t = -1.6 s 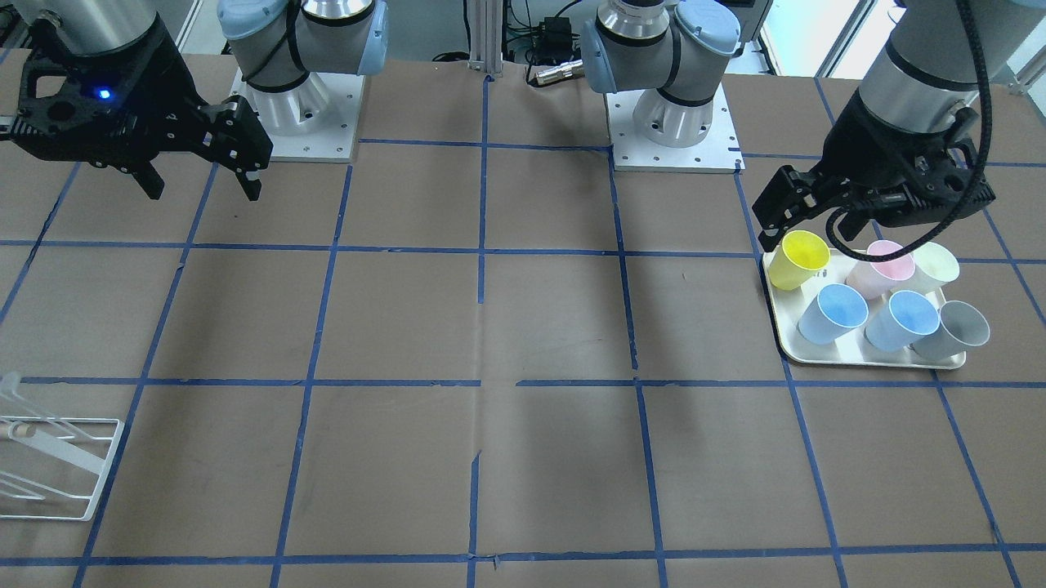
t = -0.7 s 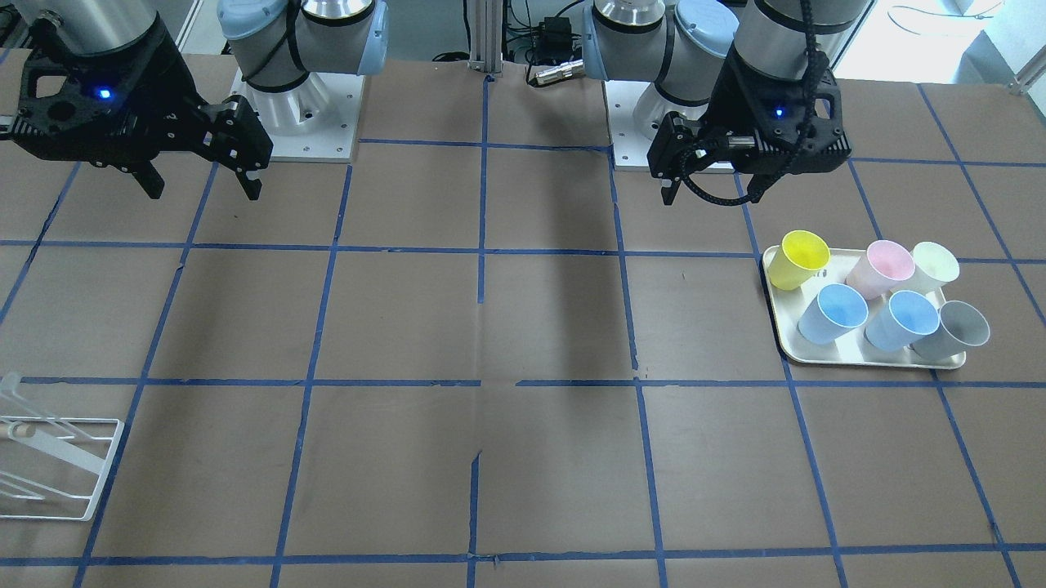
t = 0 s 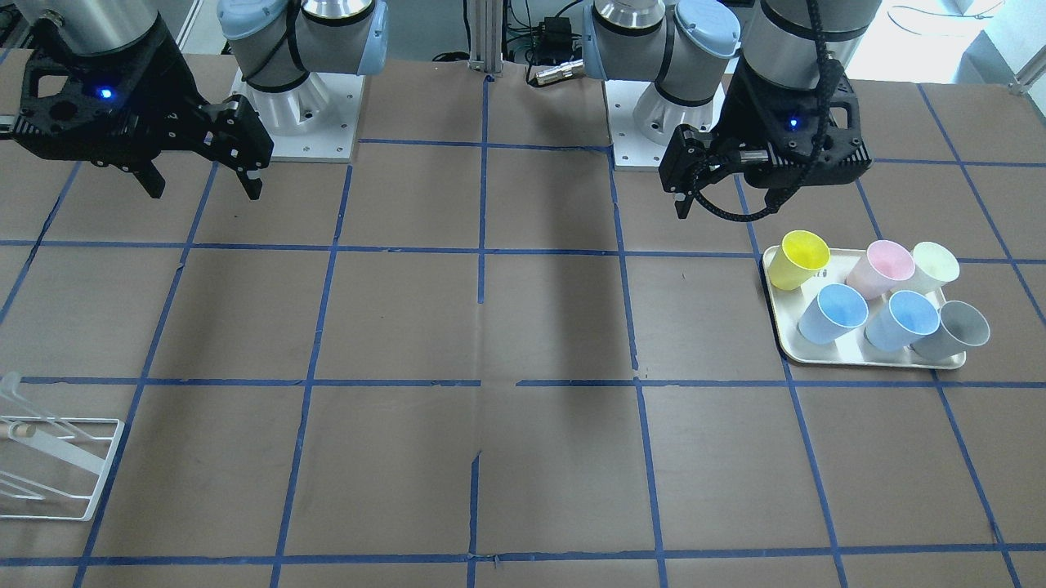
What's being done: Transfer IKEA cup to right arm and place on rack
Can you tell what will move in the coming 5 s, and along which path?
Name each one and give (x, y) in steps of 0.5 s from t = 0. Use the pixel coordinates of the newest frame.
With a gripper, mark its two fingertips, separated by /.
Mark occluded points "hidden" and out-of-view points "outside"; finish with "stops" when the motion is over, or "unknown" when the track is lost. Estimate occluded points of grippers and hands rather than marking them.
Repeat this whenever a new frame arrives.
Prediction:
grey plastic cup: (953, 332) (953, 332) (953, 332) (953, 332) (953, 332) (953, 332) (953, 332) (953, 332) (953, 332) (955, 330) (974, 317)
robot's left gripper: (765, 208)/(683, 213) (770, 205)/(690, 208) (853, 212)/(774, 214) (973, 221)/(907, 222) outside/(983, 257) outside/(998, 302) (1041, 326)/(984, 316) (1019, 332)/(966, 321) (993, 338)/(948, 327) (975, 338)/(953, 332) (979, 330)/(977, 329)
robot's right gripper: (252, 192)/(163, 190) (252, 192)/(163, 190) (252, 192)/(163, 190) (251, 189)/(162, 188) (251, 178)/(161, 176) (251, 165)/(162, 163) (250, 168)/(160, 166) (244, 180)/(152, 177) stops

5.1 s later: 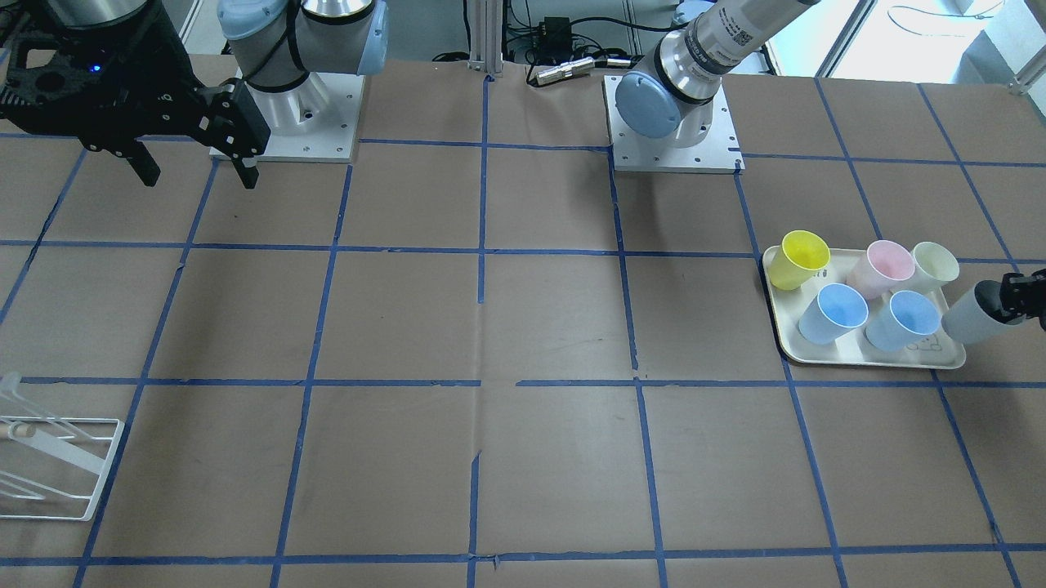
grey plastic cup: (979, 314) (961, 285) (920, 254) (823, 215) (724, 180) (626, 145) (551, 117) (536, 108) (521, 99) (513, 94) (512, 93)
robot's left gripper: (994, 324)/(992, 323) (1018, 297)/(1017, 296) (919, 280)/(918, 279) (791, 244)/(791, 242) (638, 206)/(638, 204) (570, 169)/(570, 167) (533, 146)/(533, 144) (515, 139)/(515, 136) (505, 135)/(505, 132) (498, 133)/(498, 130) (497, 131)/(497, 128)
robot's right gripper: (248, 182)/(157, 179) (249, 181)/(159, 178) (310, 175)/(231, 186) (385, 156)/(314, 177) (453, 129)/(396, 154) (463, 113)/(420, 148) (428, 130)/(397, 164) (444, 104)/(434, 152) (456, 93)/(446, 145) (469, 86)/(457, 139) (469, 79)/(461, 135)

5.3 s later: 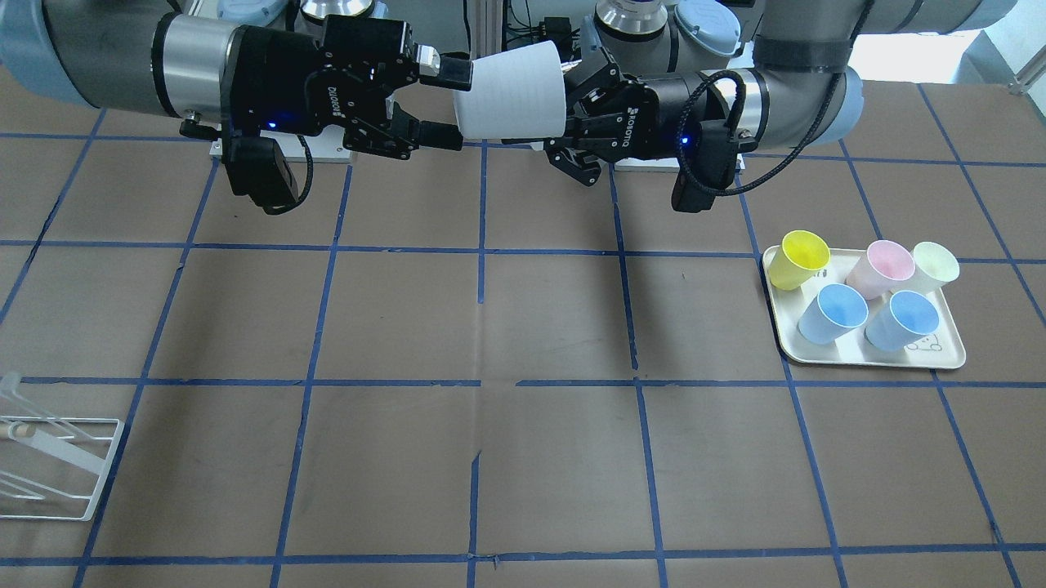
grey plastic cup: (512, 93) (512, 92) (513, 91) (515, 89) (495, 113) (472, 141) (416, 172) (278, 206) (140, 240) (52, 276) (31, 313)
robot's left gripper: (497, 130)/(497, 127) (497, 130)/(497, 128) (497, 129)/(497, 126) (499, 146)/(500, 102) (536, 173)/(543, 88) (612, 194)/(623, 115) (723, 206)/(734, 138) (764, 258)/(740, 210) (766, 290)/(696, 267) (791, 245)/(709, 245) (786, 230)/(706, 232)
robot's right gripper: (469, 80)/(461, 135) (473, 81)/(466, 132) (478, 88)/(472, 127) (478, 88)/(473, 126) (474, 92)/(469, 129) (460, 109)/(453, 143) (410, 180)/(382, 197) (288, 220)/(243, 226) (135, 233)/(82, 238) (31, 275)/outside outside

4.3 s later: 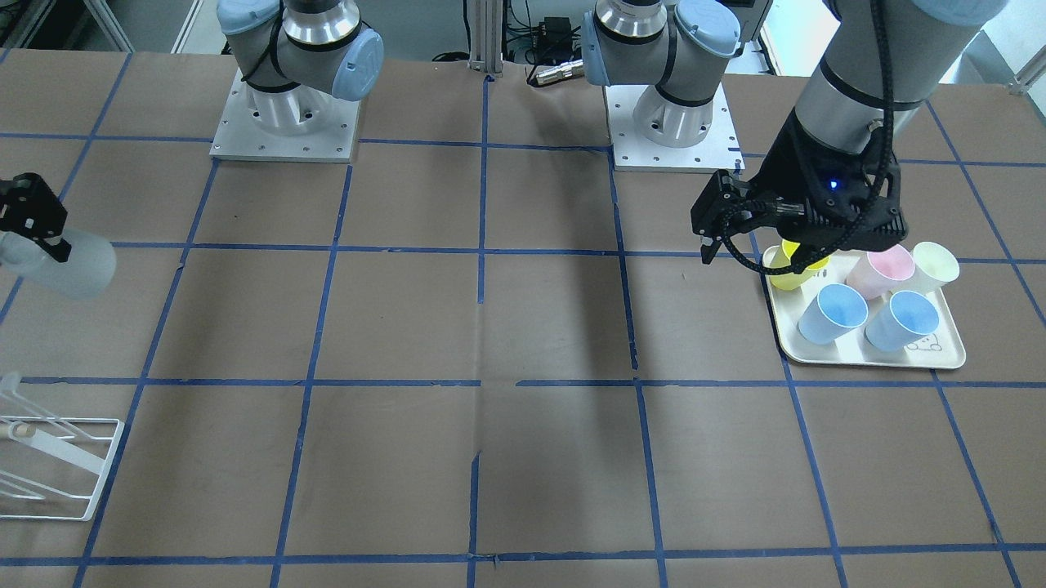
grey plastic cup: (60, 260) (40, 297) (19, 334) (3, 367) (11, 376) (19, 384) (28, 390) stops
robot's left gripper: (788, 268)/(707, 258) (791, 235)/(710, 238) (796, 224)/(714, 222) (802, 225)/(719, 220) (803, 226)/(720, 220) (803, 226)/(720, 221) (808, 225)/(725, 220) (810, 225)/(727, 220) (816, 227)/(732, 220) (810, 227)/(727, 220) (801, 224)/(719, 217)
robot's right gripper: (67, 251)/(9, 257) (7, 312)/outside outside outside outside (2, 370)/outside (3, 367)/outside outside (56, 232)/outside (222, 183)/(133, 183) (308, 166)/(220, 168)

